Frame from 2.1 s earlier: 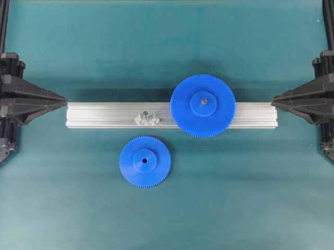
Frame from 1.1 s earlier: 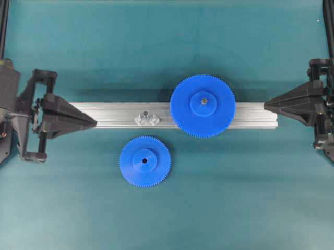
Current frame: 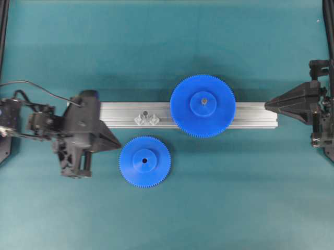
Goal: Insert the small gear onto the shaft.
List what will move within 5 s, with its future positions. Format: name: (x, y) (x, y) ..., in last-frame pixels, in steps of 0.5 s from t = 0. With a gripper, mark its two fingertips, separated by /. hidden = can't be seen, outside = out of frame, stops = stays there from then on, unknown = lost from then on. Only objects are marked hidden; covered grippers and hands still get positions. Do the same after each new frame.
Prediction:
robot's left gripper: (119, 143)/(119, 148) (134, 147)/(133, 152) (141, 150)/(141, 154) (147, 153)/(146, 157) (147, 156)/(147, 160) (147, 156)/(147, 161) (149, 142)/(146, 175) stops

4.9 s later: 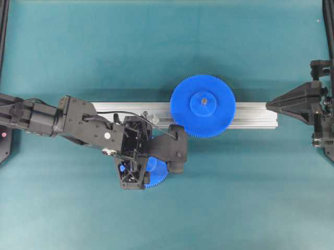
small blue gear: (145, 161) (145, 161) (145, 161) (145, 161) (145, 161) (145, 161) (140, 158) (145, 149) (146, 133) (146, 127) (146, 121)
robot's left gripper: (148, 143)/(146, 177) (149, 143)/(148, 177) (149, 143)/(148, 177) (149, 148)/(148, 173) (149, 148)/(148, 173) (151, 146)/(149, 172) (144, 142)/(141, 170) (149, 130)/(146, 159) (148, 115)/(145, 144) (148, 109)/(146, 137) (148, 103)/(146, 131)

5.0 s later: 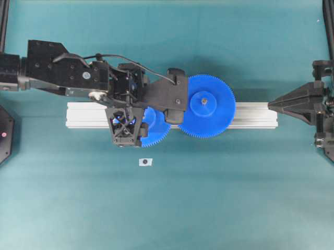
robot's left gripper: (148, 103)/(146, 131) (149, 103)/(147, 130) (148, 103)/(147, 129) (145, 96)/(145, 123) (145, 96)/(145, 123) (145, 96)/(145, 123) (145, 96)/(145, 123) (142, 95)/(141, 124) (143, 93)/(140, 126) (144, 92)/(141, 125) (149, 86)/(146, 121)

